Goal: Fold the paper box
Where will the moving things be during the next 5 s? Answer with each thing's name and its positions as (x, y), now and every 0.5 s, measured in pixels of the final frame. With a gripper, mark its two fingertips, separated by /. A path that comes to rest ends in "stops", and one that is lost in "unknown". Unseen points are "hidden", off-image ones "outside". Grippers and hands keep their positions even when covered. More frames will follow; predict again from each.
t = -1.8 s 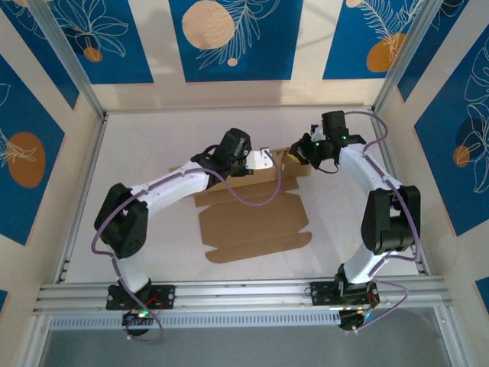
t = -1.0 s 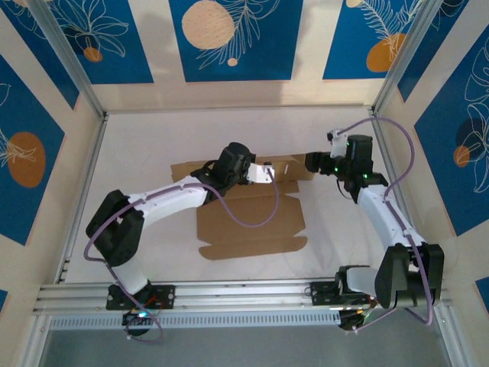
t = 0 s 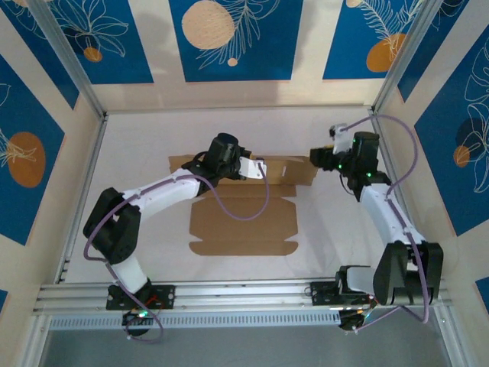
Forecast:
robot's left gripper: (252, 157)/(252, 158) (252, 157)/(252, 158) (252, 159)/(252, 159) (249, 162)/(249, 162) (250, 162)/(250, 163) (250, 162)/(250, 163) (251, 163)/(251, 163) (252, 155)/(252, 155) (245, 149)/(245, 149) (239, 150)/(239, 150) (233, 155)/(233, 155)
robot's right gripper: (311, 151)/(324, 148) (294, 143)/(302, 150) (284, 157)/(289, 168) (279, 158)/(281, 165) (276, 156)/(280, 170) (276, 160)/(277, 166) (280, 155)/(287, 169) (297, 183)/(306, 187) (286, 184)/(303, 187) (280, 191)/(296, 195) (278, 182)/(290, 188)

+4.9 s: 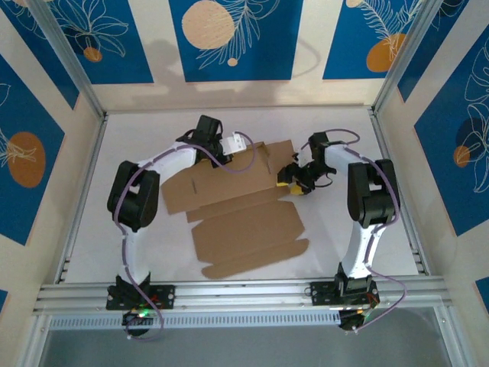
brown cardboard box: (237, 206) (238, 202) (239, 198) (241, 194) (243, 190) (245, 187) (245, 189) (244, 191) (243, 195) (241, 200) (242, 201)
robot's left gripper: (233, 153)/(233, 153) (225, 146)/(225, 147) (225, 145)/(225, 145) (226, 142)/(227, 142) (226, 139)/(226, 139) (228, 137)/(228, 137) (229, 137)/(229, 138) (230, 137)/(230, 138) (238, 143)/(238, 144) stops
robot's right gripper: (277, 185)/(289, 191) (285, 173)/(295, 177) (285, 173)/(291, 175) (283, 177)/(290, 180) (285, 172)/(293, 176) (285, 166)/(295, 168) (285, 164)/(294, 166) (287, 164)/(290, 165) (280, 178)/(281, 178) (274, 184)/(277, 182) (274, 181)/(282, 180)

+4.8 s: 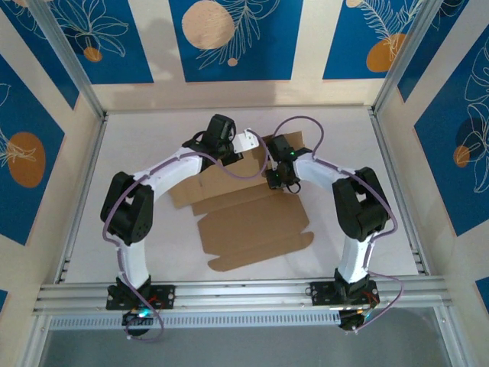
brown cardboard box: (242, 200) (243, 201) (238, 203) (243, 202) (246, 201) (246, 201) (246, 200) (245, 200) (244, 200) (251, 208) (252, 205)
robot's left gripper: (241, 145)/(241, 146) (241, 145)/(241, 145) (240, 147)/(240, 148) (240, 149)/(241, 150) (244, 148)/(244, 149) (244, 148)/(244, 148) (244, 148)/(244, 148) (245, 147)/(245, 147) (244, 147)/(244, 148) (254, 155)/(254, 155) (262, 157)/(262, 157)
robot's right gripper: (273, 184)/(280, 181) (275, 181)/(282, 182) (266, 190)/(272, 189) (265, 190)/(275, 189) (264, 187)/(272, 188) (293, 170)/(301, 171) (291, 179)/(298, 180) (281, 182)/(285, 183) (271, 188)/(276, 189) (289, 150)/(297, 151) (312, 158)/(328, 158)

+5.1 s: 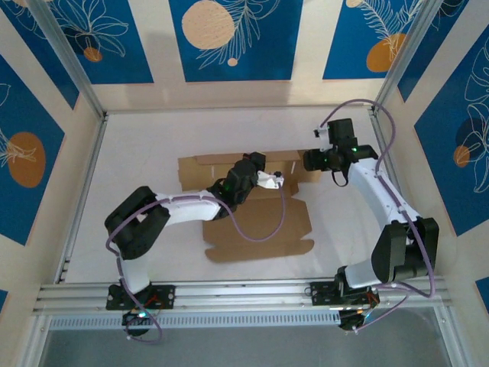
brown cardboard box: (251, 203) (250, 198) (248, 198) (246, 202) (245, 204) (243, 203) (241, 204) (237, 195) (236, 191) stops
robot's left gripper: (262, 154)/(262, 154) (258, 152)/(258, 153) (254, 153)/(254, 153) (252, 156)/(252, 157) (251, 159)/(251, 159) (251, 158)/(251, 159) (249, 157)/(249, 157) (242, 147)/(247, 161) (226, 135)/(241, 143) (219, 160)/(231, 142) (211, 156)/(217, 135)
robot's right gripper: (308, 161)/(325, 159) (313, 147)/(333, 137) (303, 147)/(320, 136) (305, 152)/(320, 142) (297, 168)/(309, 154) (300, 167)/(308, 160) (295, 171)/(298, 169) (295, 167)/(299, 165) (295, 166)/(299, 164) (292, 163)/(296, 161) (292, 163)/(295, 161)

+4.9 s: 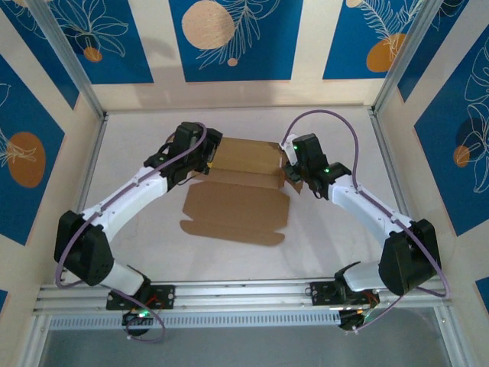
brown cardboard box: (235, 187) (233, 191) (230, 196) (228, 198) (226, 198) (225, 197) (221, 199) (218, 204) (215, 206) (213, 209) (213, 211)
robot's left gripper: (211, 158)/(219, 138) (216, 146)/(218, 135) (215, 147)/(215, 147) (214, 149)/(214, 149) (212, 150)/(212, 150) (209, 153)/(209, 153) (205, 156)/(205, 156) (204, 160)/(204, 160) (205, 159)/(205, 159) (203, 162)/(203, 162) (203, 165)/(203, 165)
robot's right gripper: (293, 163)/(295, 161) (291, 163)/(294, 161) (288, 166)/(298, 161) (287, 166)/(301, 157) (289, 170)/(294, 166) (288, 166)/(290, 165) (283, 169)/(286, 168) (276, 181)/(281, 179) (265, 179)/(271, 178) (256, 184)/(270, 183) (259, 188)/(272, 185)

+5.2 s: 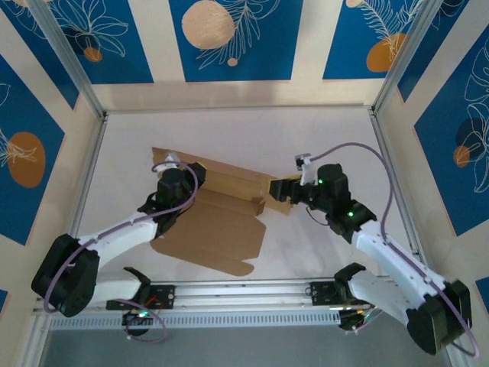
brown cardboard box: (214, 211) (214, 211) (207, 211) (199, 211) (194, 212) (189, 213) (194, 218) (206, 215) (205, 212) (207, 207) (216, 202)
robot's left gripper: (202, 165)/(202, 165) (202, 166)/(202, 166) (201, 167)/(201, 167) (200, 168)/(200, 167) (200, 167)/(200, 167) (200, 167)/(200, 167) (197, 165)/(197, 165) (195, 156)/(195, 156) (195, 157)/(195, 157) (195, 153)/(195, 153) (204, 154)/(204, 154)
robot's right gripper: (269, 182)/(284, 179) (310, 188)/(314, 188) (269, 206)/(274, 203) (252, 225)/(264, 210) (243, 230)/(254, 210) (234, 228)/(247, 208) (241, 194)/(254, 184) (247, 182)/(265, 167) (255, 185)/(275, 170) (270, 191)/(279, 187) (272, 175)/(273, 175)

